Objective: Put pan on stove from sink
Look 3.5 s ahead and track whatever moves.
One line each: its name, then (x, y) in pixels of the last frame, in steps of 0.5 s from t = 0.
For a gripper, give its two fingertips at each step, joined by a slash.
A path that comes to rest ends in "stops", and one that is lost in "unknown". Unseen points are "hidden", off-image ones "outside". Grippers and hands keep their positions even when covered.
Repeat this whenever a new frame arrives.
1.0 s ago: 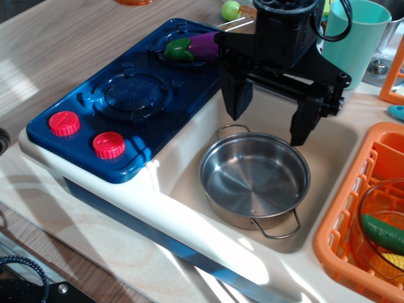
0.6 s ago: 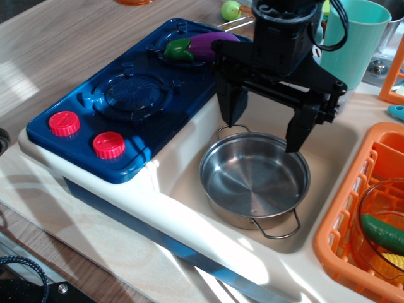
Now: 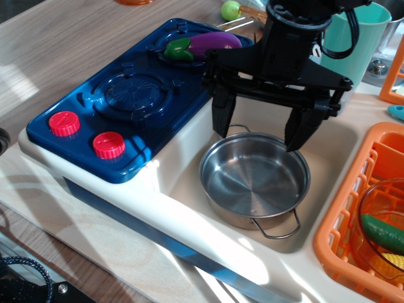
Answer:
silver two-handled pan: (254, 181) (254, 181) (254, 181) (259, 178) (276, 187) (264, 176) (227, 115) (170, 59)
black robot gripper: (223, 137)/(290, 151) (207, 175)/(274, 172) (198, 215)/(263, 203) (210, 217)/(250, 205) (222, 217)/(240, 206) (216, 186)/(233, 175) (168, 117)/(187, 109) (109, 61)/(125, 54)

